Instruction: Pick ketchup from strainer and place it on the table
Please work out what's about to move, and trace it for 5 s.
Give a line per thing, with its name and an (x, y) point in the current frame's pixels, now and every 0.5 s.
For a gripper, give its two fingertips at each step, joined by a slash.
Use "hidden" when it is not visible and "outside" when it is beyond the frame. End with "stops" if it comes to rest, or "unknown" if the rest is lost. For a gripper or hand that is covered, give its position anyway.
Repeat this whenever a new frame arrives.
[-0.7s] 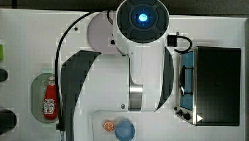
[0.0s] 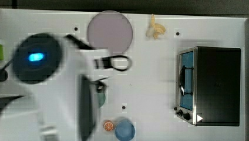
red ketchup bottle: hidden hidden (51, 99) (51, 99) (51, 100) (50, 100) (48, 101) (43, 93) hidden hidden hidden
gripper: (98, 85)/(76, 71) (49, 97)/(25, 92) (36, 105)/(14, 105) (49, 103)/(29, 103) (56, 105)/(39, 103) (58, 101)/(44, 99) (54, 102)/(42, 101) (50, 100)/(36, 98) (58, 77)/(42, 73) (125, 67)/(112, 61) (145, 82)/(134, 76)

